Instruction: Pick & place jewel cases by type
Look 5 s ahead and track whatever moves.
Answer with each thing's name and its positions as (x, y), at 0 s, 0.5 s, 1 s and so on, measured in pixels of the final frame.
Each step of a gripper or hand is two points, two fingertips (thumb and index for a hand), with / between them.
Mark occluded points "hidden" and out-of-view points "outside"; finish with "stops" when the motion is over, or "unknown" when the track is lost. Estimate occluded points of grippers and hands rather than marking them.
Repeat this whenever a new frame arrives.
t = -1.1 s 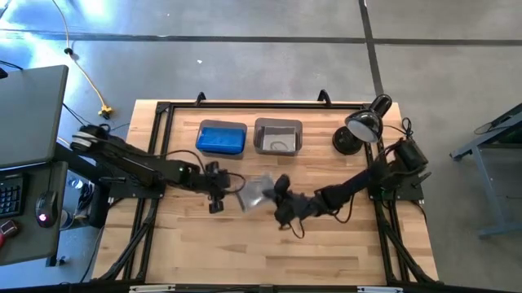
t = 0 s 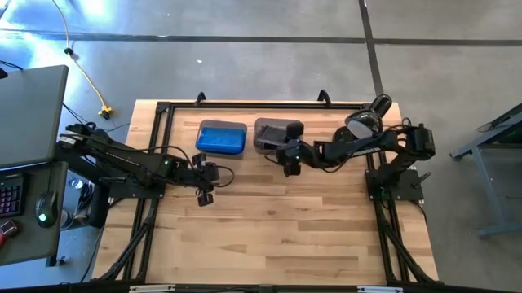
robot's left gripper: (218, 177)/(220, 183) (210, 170)/(211, 177) (186, 151)/(188, 157) (196, 150)/(196, 156) (202, 155)/(204, 161) (202, 162)/(203, 168) stops
robot's right gripper: (279, 146)/(280, 140) (277, 156)/(278, 146) (317, 170)/(316, 157) (326, 172)/(325, 160) (327, 167)/(327, 156) stops

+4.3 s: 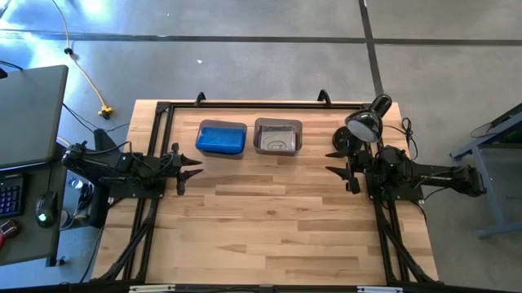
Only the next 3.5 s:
human hand: outside outside outside outside outside (29, 204)/(42, 194) (38, 195)/(54, 194) (41, 196)/(56, 195)

